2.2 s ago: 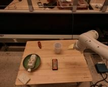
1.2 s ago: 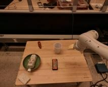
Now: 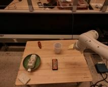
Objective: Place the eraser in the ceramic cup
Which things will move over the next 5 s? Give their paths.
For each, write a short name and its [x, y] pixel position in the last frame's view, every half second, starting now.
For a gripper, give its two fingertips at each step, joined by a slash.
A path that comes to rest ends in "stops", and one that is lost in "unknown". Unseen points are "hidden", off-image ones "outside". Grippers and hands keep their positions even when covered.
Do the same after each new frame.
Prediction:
robot's right gripper: [80, 52]/[68, 49] [80, 52]/[68, 49] [75, 50]/[62, 50] [73, 58]/[60, 56] [74, 59]/[64, 53] [73, 60]/[63, 54] [67, 64]/[57, 59] [64, 65]/[53, 63] [61, 65]/[51, 62] [62, 65]/[52, 63] [61, 65]/[51, 64]

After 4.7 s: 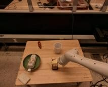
black eraser with orange label: [55, 64] [55, 64] [55, 64] [55, 64] [55, 64] [55, 64] [55, 64] [55, 64] [55, 65] [56, 62] [59, 58]
robot's right gripper: [62, 65]/[52, 63] [61, 65]/[51, 64] [60, 66]/[50, 66] [59, 65]/[49, 65] [59, 65]/[49, 65] [59, 64]/[48, 64] [59, 63]/[49, 64] [59, 63]/[49, 64] [56, 63]/[52, 64] [55, 64]/[54, 64] [53, 61]/[53, 61]

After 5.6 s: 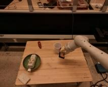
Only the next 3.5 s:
black eraser with orange label: [62, 53] [64, 49] [61, 46] [59, 44] [58, 43] [58, 43] [57, 43] [57, 44]
robot's right gripper: [62, 52]/[61, 51] [64, 47]/[63, 47] [60, 45]/[60, 45] [57, 42]/[57, 42] [57, 42]/[56, 42] [58, 43]/[55, 42] [61, 44]/[52, 42] [62, 44]/[52, 42]

